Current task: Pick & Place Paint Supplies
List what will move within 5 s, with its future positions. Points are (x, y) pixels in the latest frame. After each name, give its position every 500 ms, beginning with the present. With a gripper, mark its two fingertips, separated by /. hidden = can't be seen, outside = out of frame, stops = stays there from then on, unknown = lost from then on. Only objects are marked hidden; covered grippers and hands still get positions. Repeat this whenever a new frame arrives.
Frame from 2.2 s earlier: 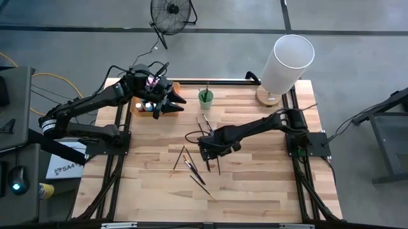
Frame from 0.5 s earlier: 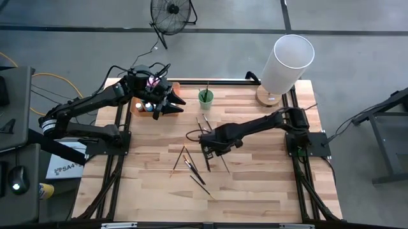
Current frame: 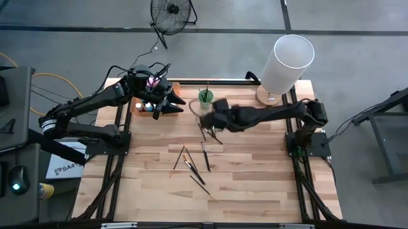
thin black paintbrush: (212, 129) (207, 98) (205, 96) stops
robot's right gripper: (212, 112)/(212, 112) (209, 77)/(209, 77) (204, 82)/(205, 82) (204, 87)/(207, 86) (212, 116)/(214, 114) (210, 134)/(213, 131) (206, 132)/(209, 128) (206, 135)/(208, 131) (207, 136)/(209, 133) (215, 141)/(217, 137) (218, 139)/(218, 139)

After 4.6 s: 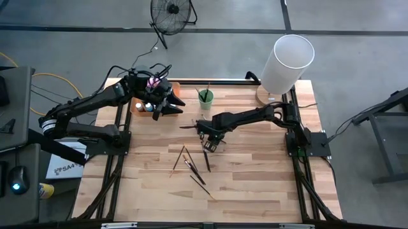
black paintbrush with silver ferrule: (208, 125) (208, 125) (208, 125) (205, 140) (203, 162) (210, 160) (214, 159) stops
black paintbrush with silver ferrule: (215, 137) (215, 137) (216, 139) hidden hidden (211, 127) (211, 127) (211, 128) (215, 134) (207, 141) (205, 153)
robot's right gripper: (215, 141)/(217, 138) (218, 140)/(218, 139) (217, 142)/(217, 141) (215, 139)/(215, 139) (209, 135)/(211, 134) (210, 129)/(214, 126) (210, 128)/(213, 125) (213, 132)/(217, 129) (220, 137)/(221, 137) (220, 139)/(220, 139) (213, 140)/(213, 140)

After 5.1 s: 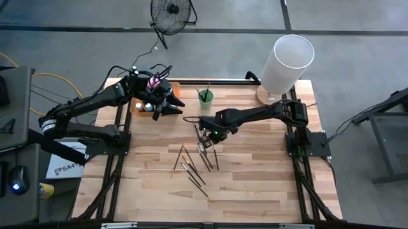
black paintbrush with silver ferrule: (216, 158) (216, 158) (216, 158) (217, 158) (220, 159) (219, 157) (209, 133) (206, 100) (204, 97) stops
black paintbrush with silver ferrule: (205, 155) (203, 148) (202, 143) stops
robot's right gripper: (214, 143)/(215, 142) (210, 143)/(216, 140) (211, 146)/(216, 143) (214, 145)/(217, 143) (217, 148)/(217, 148) (216, 148)/(216, 148) (205, 121)/(205, 121) (206, 77)/(206, 77) (203, 83)/(204, 83) (202, 89)/(206, 87) (202, 122)/(205, 119)

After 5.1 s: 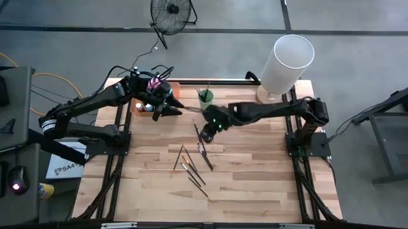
slim dark paintbrush: (198, 130) (198, 130) (198, 130) (198, 130) (198, 130) (198, 130) (198, 131) (206, 133) (214, 134) (222, 134) (229, 134)
black paintbrush with silver ferrule: (202, 143) (202, 143) (202, 143) (202, 143) (202, 143) (202, 143) (202, 143) (208, 142) (217, 141) (225, 141) (232, 141)
robot's left gripper: (184, 107)/(182, 113) (184, 107)/(182, 113) (182, 113)/(182, 119) (189, 125)/(191, 131) (189, 125)/(195, 127) (191, 128)/(198, 128) (195, 130)/(201, 131) (204, 137)/(209, 138) (209, 144)/(214, 146) (197, 125)/(201, 130) (178, 108)/(182, 114)
robot's right gripper: (203, 130)/(206, 126) (203, 136)/(206, 133) (204, 132)/(207, 129) (235, 120)/(238, 118) (252, 124)/(256, 122) (255, 125)/(258, 123) (255, 125)/(258, 122) (254, 125)/(257, 123) (250, 125)/(253, 123) (236, 129)/(240, 127) (232, 127)/(239, 126)

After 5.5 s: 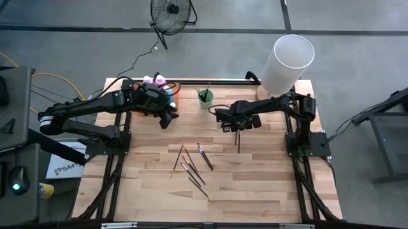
slim dark paintbrush: (237, 134) (231, 134) (227, 135) stops
robot's right gripper: (238, 129)/(245, 128) (239, 130)/(245, 129) (242, 127)/(248, 127) (244, 128)/(247, 128) (244, 129)/(244, 129) (241, 128)/(241, 128) (235, 123)/(235, 123) (238, 125)/(241, 124) (237, 131)/(242, 129) (233, 131)/(237, 128) (228, 132)/(231, 129)

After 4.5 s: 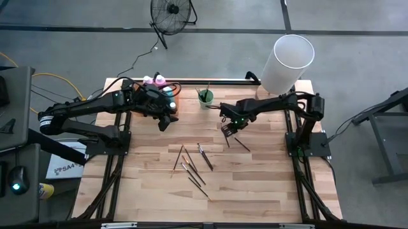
black paintbrush with silver ferrule: (240, 142) (240, 142) (240, 142) (240, 142) (240, 142) (240, 142) (238, 140) (229, 127) (219, 113) (209, 98) (206, 97)
robot's right gripper: (233, 131)/(237, 128) (228, 132)/(231, 129) (227, 133)/(230, 130) (227, 134)/(230, 131) (228, 133)/(230, 131) (226, 133)/(226, 133) (226, 131)/(227, 131) (215, 106)/(215, 106) (205, 79)/(205, 79) stops

